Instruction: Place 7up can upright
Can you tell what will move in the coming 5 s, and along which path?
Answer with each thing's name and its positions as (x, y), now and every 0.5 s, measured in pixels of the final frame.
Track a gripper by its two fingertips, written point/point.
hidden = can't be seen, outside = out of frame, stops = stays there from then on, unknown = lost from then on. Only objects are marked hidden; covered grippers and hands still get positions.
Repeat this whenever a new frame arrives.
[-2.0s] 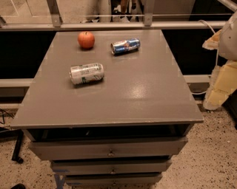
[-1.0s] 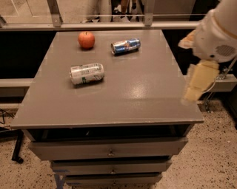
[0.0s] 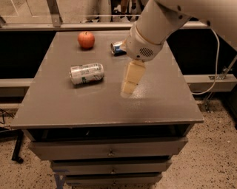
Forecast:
silver and green 7up can: (87, 73) (87, 73) (87, 73) (87, 73) (87, 73) (87, 72) (88, 69) (94, 63) (97, 59) (95, 63) (93, 59)
robot gripper with yellow fingers: (126, 95)/(121, 47) (114, 91)/(111, 46) (103, 86)/(101, 46) (94, 84)/(93, 47) (91, 87)/(88, 53) (93, 84)/(90, 60) (96, 76)/(93, 62) (102, 70)/(99, 56) (106, 66)/(103, 52) (105, 68)/(97, 54) (105, 63)/(94, 49)

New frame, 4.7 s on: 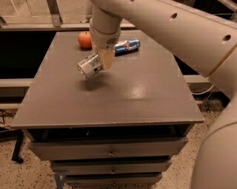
silver and green 7up can: (94, 64) (93, 57) (91, 50) (89, 55) (84, 54) (85, 51) (87, 47) (89, 39) (94, 32) (95, 28) (97, 24)
robot gripper with yellow fingers: (105, 69)/(96, 54) (105, 61)/(93, 47) (104, 53)/(90, 39) (102, 58)/(86, 42) (96, 59)/(81, 40) (95, 56)/(81, 34) (97, 51)/(81, 30) (99, 40)/(80, 23) (103, 30)/(83, 17) (103, 25)/(84, 14) (103, 19)/(84, 10)

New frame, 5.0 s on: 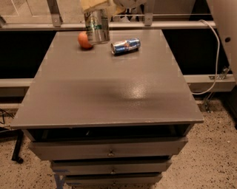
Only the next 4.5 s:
silver and green 7up can: (97, 24) (104, 26) (112, 29) (113, 36) (116, 44) (119, 55) (119, 65) (118, 72) (117, 74) (117, 75)
robot gripper with yellow fingers: (103, 19)/(84, 10) (106, 18)/(93, 17) (108, 18)/(101, 23) (109, 24)/(102, 30) (111, 33)/(106, 41) (114, 44)/(111, 54) (114, 55)/(111, 65) (114, 62)/(112, 73) (114, 63)/(112, 76) (114, 63)/(112, 79)

